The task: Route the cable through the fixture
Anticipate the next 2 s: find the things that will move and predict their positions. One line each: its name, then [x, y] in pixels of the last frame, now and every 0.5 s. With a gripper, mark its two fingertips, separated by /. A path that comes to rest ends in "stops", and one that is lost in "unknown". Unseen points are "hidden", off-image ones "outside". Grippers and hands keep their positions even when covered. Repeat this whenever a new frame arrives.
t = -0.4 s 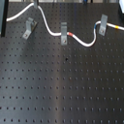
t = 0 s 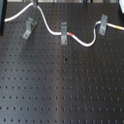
white cable with colored bands: [63, 34] [59, 32] [58, 32] [58, 31] [58, 31]
robot gripper: [36, 8]/[34, 6] [30, 9]/[28, 7] [27, 12]/[26, 10] [26, 14]/[25, 12] [25, 15]/[24, 13]

